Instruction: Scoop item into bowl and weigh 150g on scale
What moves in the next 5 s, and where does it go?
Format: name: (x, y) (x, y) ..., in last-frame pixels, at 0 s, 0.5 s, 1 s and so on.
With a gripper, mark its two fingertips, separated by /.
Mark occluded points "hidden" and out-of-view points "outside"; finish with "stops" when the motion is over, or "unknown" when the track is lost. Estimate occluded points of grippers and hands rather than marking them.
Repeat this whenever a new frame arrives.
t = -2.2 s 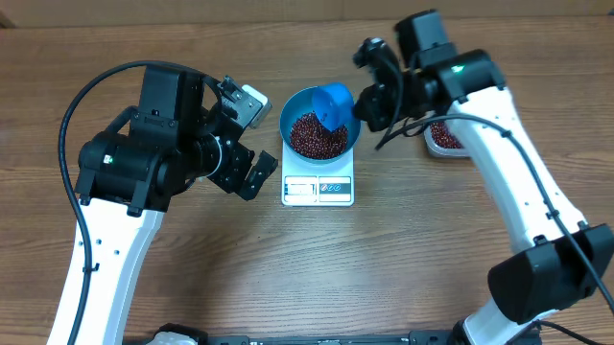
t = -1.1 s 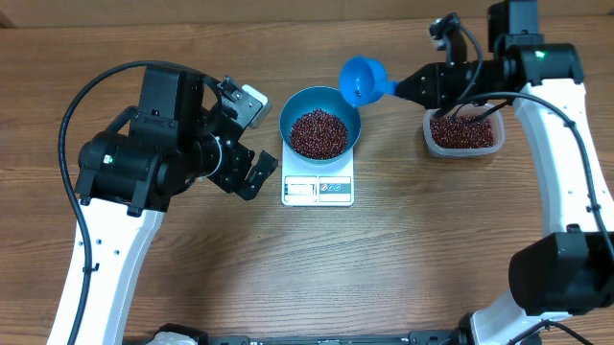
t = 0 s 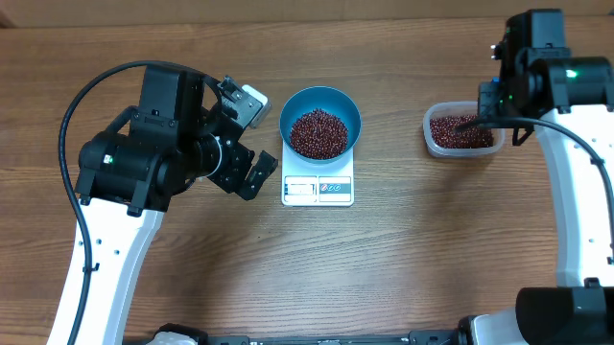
blue measuring scoop: (508, 84) hidden (432, 138) (410, 178) (413, 187) (417, 196) (419, 201) stops
robot's right gripper: (500, 114)/(500, 114) (469, 115)/(469, 115) (460, 148)/(460, 148) (435, 191)/(435, 191) (439, 204)/(440, 204) (433, 207)/(447, 217) (444, 209)/(469, 226) (483, 152)/(516, 170) (458, 128)/(502, 140) (446, 129)/(493, 137) (453, 105)/(507, 83)

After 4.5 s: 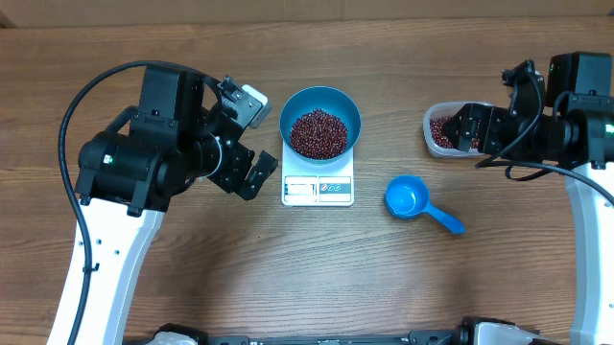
robot's left gripper: (231, 134)/(275, 166) (231, 134)/(275, 166) (231, 134)/(276, 165) (231, 134)/(276, 165) (231, 134)/(276, 166) (231, 134)/(276, 166) (231, 134)/(276, 166) (231, 134)/(276, 166) (231, 134)/(276, 166) (231, 135)/(276, 166) (217, 148)/(269, 158)
robot's right gripper: (446, 130)/(492, 140) (452, 106)/(505, 86) (437, 160)/(492, 136) (427, 200)/(482, 175) (446, 192)/(505, 181) (448, 189)/(504, 184) (444, 193)/(498, 190) stops

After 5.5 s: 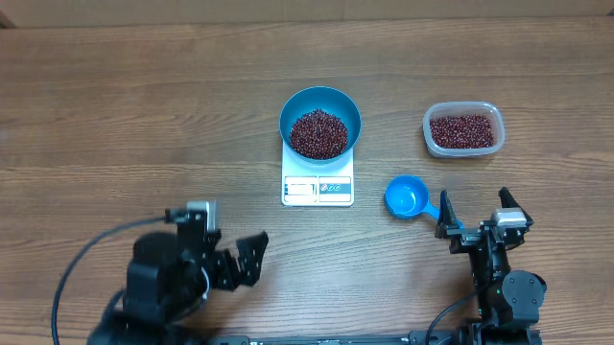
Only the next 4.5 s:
robot's left gripper: (222, 233)/(266, 236) (230, 242)/(270, 257) (227, 225)/(270, 245) (203, 205)/(251, 214) stops

